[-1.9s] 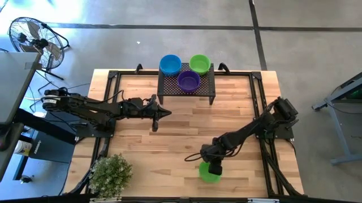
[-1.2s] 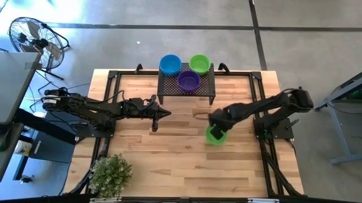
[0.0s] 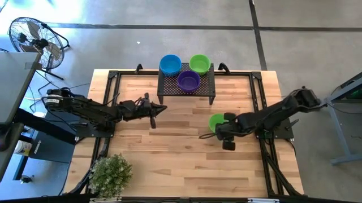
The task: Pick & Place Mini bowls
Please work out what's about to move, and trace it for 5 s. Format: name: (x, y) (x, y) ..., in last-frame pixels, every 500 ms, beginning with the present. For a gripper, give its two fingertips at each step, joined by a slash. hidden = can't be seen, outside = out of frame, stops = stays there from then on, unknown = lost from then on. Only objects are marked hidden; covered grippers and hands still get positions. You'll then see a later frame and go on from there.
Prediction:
green mini bowl: (218, 123) (221, 123) (214, 121) (208, 88) (201, 54) (200, 59) (200, 61) stops
robot's left gripper: (167, 107)/(167, 107) (167, 106)/(167, 106) (162, 103)/(162, 103) (157, 101)/(157, 101) (157, 102)/(157, 102) (157, 103)/(157, 103) (157, 103)/(157, 103) (157, 103)/(157, 103) (157, 103)/(157, 103) (157, 104)/(157, 104) (154, 104)/(154, 104)
robot's right gripper: (223, 135)/(223, 131) (221, 134)/(221, 133) (215, 133)/(215, 132) (205, 83)/(205, 83) (200, 65)/(200, 65) (200, 67)/(200, 67) (199, 69)/(199, 69) (199, 70)/(199, 68) (198, 69)/(198, 65) (197, 77)/(197, 76) (213, 88)/(213, 88)

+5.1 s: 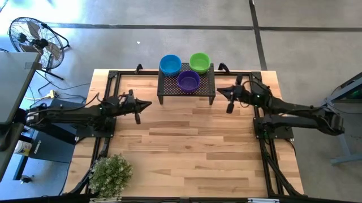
robot's left gripper: (152, 103)/(152, 103) (142, 101)/(142, 101) (141, 101)/(141, 101) (141, 101)/(141, 101) (141, 101)/(141, 101) (142, 100)/(142, 100) (144, 109)/(144, 109) stops
robot's right gripper: (216, 89)/(216, 89) (222, 95)/(222, 95) (228, 95)/(228, 95) (228, 101)/(228, 101) (230, 97)/(230, 97) stops

